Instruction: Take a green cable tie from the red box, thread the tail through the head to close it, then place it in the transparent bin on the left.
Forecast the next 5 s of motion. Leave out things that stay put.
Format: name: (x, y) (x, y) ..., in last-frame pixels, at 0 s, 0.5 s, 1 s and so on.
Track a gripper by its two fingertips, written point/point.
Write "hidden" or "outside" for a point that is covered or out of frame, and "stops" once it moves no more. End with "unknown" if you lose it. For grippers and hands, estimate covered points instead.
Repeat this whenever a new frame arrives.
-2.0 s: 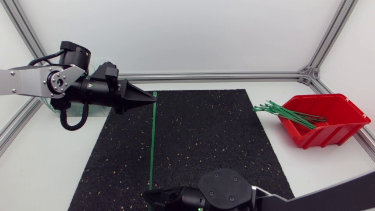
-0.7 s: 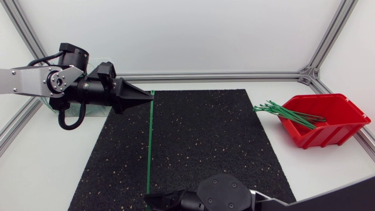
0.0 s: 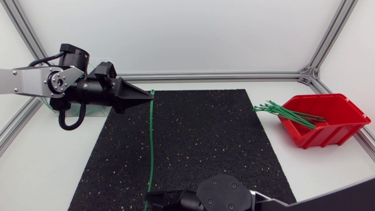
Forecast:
green cable tie: (151, 154) (155, 151) (159, 149) (159, 155) (156, 166) (154, 170) (153, 172) (155, 172) (163, 166) (167, 161) (170, 160)
robot's left gripper: (154, 100)/(154, 100) (156, 104)/(156, 104) (156, 105)/(156, 105) (159, 110)/(159, 110) (161, 114)/(161, 114) (161, 114)/(161, 114) (159, 120)/(159, 120) (158, 126)/(158, 126) (163, 123)/(163, 123) (163, 120)/(163, 120) (161, 112)/(162, 112)
robot's right gripper: (145, 195)/(145, 195) (142, 171)/(142, 171) (148, 163)/(148, 163) (144, 187)/(144, 187) (145, 195)/(145, 195) (140, 210)/(140, 210) outside (129, 195)/(129, 195) (135, 140)/(135, 140) (142, 130)/(142, 130) (140, 133)/(140, 133)

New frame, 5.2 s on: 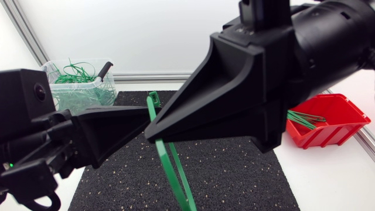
green cable tie: (171, 161) (173, 160) (175, 160) (177, 159) (179, 158) (178, 159) (178, 160) (180, 157) (183, 151) (181, 152) (179, 152)
robot's left gripper: (164, 113)/(164, 113) (165, 113)/(165, 113) (168, 117)/(168, 117) (168, 118)/(168, 118) (169, 117)/(169, 117) (170, 119)/(170, 119) (172, 120)/(172, 120) (175, 120)/(175, 120) (174, 117)/(174, 117) (175, 119)/(175, 119) (176, 122)/(176, 122)
robot's right gripper: (140, 139)/(140, 139) (146, 141)/(146, 141) (149, 134)/(149, 134) (153, 132)/(153, 132) (156, 137)/(156, 137) (154, 135)/(154, 135) (154, 136)/(154, 136) (149, 136)/(149, 136) (161, 119)/(161, 119) (159, 120)/(159, 120) (153, 114)/(153, 114)

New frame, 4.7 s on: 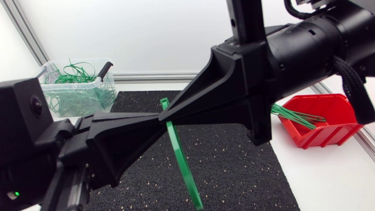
green cable tie: (180, 154) (178, 151) (177, 148) (168, 154) (170, 162) (175, 162) (173, 161) (171, 160) (173, 161) (174, 163) (159, 152)
robot's left gripper: (176, 121)/(176, 121) (175, 122)/(175, 122) (175, 122)/(175, 122) (162, 129)/(162, 129) (166, 139)/(166, 139) (171, 140)/(171, 140) (170, 139)/(170, 139) (169, 138)/(169, 139) (175, 147)/(175, 147) (174, 150)/(174, 151) (155, 140)/(155, 140)
robot's right gripper: (156, 121)/(156, 121) (154, 113)/(154, 113) (153, 99)/(164, 118) (162, 91)/(175, 116) (165, 97)/(176, 114) (154, 109)/(163, 121) (152, 119)/(159, 127) (156, 121)/(157, 122) (154, 122)/(154, 122) (154, 127)/(154, 127) (176, 127)/(196, 135)

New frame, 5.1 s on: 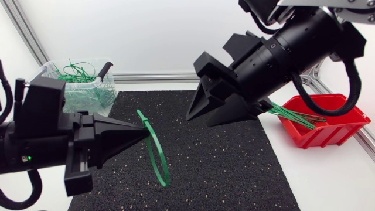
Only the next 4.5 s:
green cable tie: (155, 149) (114, 97) (76, 62) (66, 47) (66, 61) (68, 73) stops
robot's left gripper: (149, 134)/(149, 134) (107, 88)/(107, 88) (68, 54)/(68, 54) (56, 40)/(56, 40) (47, 33)/(47, 33) (48, 53)/(69, 57) (35, 47)/(66, 53) (31, 70)/(64, 76) (35, 97)/(70, 101) (36, 113)/(71, 116)
robot's right gripper: (183, 120)/(205, 127) (212, 92)/(240, 95) (245, 78)/(277, 76) (288, 76)/(323, 74) (315, 93)/(352, 89) (329, 98)/(367, 94) (330, 111)/(369, 106) (313, 117)/(349, 113) (296, 125)/(327, 124) (295, 128)/(324, 127)

